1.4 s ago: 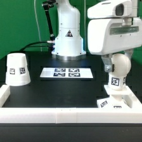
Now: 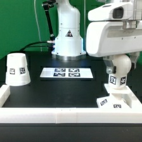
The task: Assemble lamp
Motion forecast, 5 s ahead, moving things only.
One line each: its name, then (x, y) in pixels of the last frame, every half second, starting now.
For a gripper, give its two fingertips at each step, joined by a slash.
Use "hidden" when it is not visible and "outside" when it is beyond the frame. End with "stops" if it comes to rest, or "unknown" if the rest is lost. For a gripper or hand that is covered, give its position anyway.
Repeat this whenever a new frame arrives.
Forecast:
gripper: (114, 73)/(129, 70) (107, 72)/(129, 71) (103, 71)/(127, 72) (107, 69)/(126, 74) (109, 68)/(125, 74) (107, 69)/(132, 73) (103, 70)/(132, 71) (104, 73)/(129, 70) (109, 73)/(125, 67) (113, 74)/(119, 67) (112, 74)/(118, 68)

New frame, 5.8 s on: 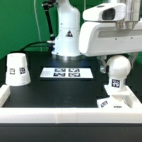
gripper: (107, 72)/(126, 70) (105, 71)/(128, 70) (105, 69)/(128, 71) (110, 67)/(129, 73) (113, 67)/(129, 73) (111, 67)/(133, 73) (106, 69)/(134, 71) (105, 71)/(132, 69) (108, 73)/(129, 69) (111, 75)/(122, 69) (116, 75)/(120, 68)

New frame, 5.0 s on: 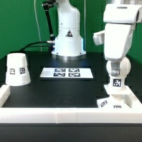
white lamp bulb: (118, 72) (118, 72) (118, 72) (118, 72) (117, 72) (116, 72) (114, 71) (114, 71) (114, 71) (114, 71) (113, 72)
white lamp base: (115, 100) (115, 100) (115, 100) (115, 100) (115, 100) (113, 100) (111, 99) (111, 99) (111, 99) (111, 99) (110, 100)
gripper: (116, 75)/(120, 68) (116, 74)/(118, 69) (111, 74)/(122, 69) (108, 73)/(125, 70) (105, 71)/(127, 71) (104, 69)/(127, 72) (104, 69)/(125, 73) (102, 69)/(128, 74) (108, 63)/(133, 67) (88, 66)/(113, 68) (83, 67)/(107, 69)

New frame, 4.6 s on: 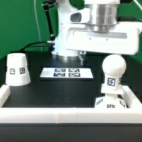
gripper: (86, 66)/(110, 69) (80, 67)/(104, 69) (48, 69)/(71, 70) (28, 68)/(51, 69) (21, 62)/(43, 63) (13, 61)/(36, 62) (11, 57)/(34, 58) (12, 52)/(34, 53) (13, 54)/(34, 55) (15, 56)/(35, 57) (19, 60)/(35, 60)

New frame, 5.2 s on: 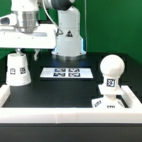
white lamp shade: (18, 70) (18, 68) (33, 61) (43, 53) (62, 46) (81, 39) (88, 36) (95, 32) (109, 40) (113, 50) (111, 60)
gripper: (21, 60)/(33, 60) (27, 60)/(28, 60) (38, 55)/(40, 55) (52, 42)/(53, 42) (60, 40)/(61, 40) (87, 27)/(89, 27) (95, 26)/(97, 25) (108, 18)/(110, 17) (125, 22)/(127, 21) (126, 38)/(128, 38) (123, 51)/(125, 51)

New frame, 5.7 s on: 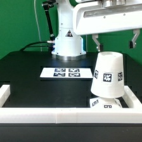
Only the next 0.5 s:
gripper: (104, 51)/(128, 48) (102, 39)/(129, 38)

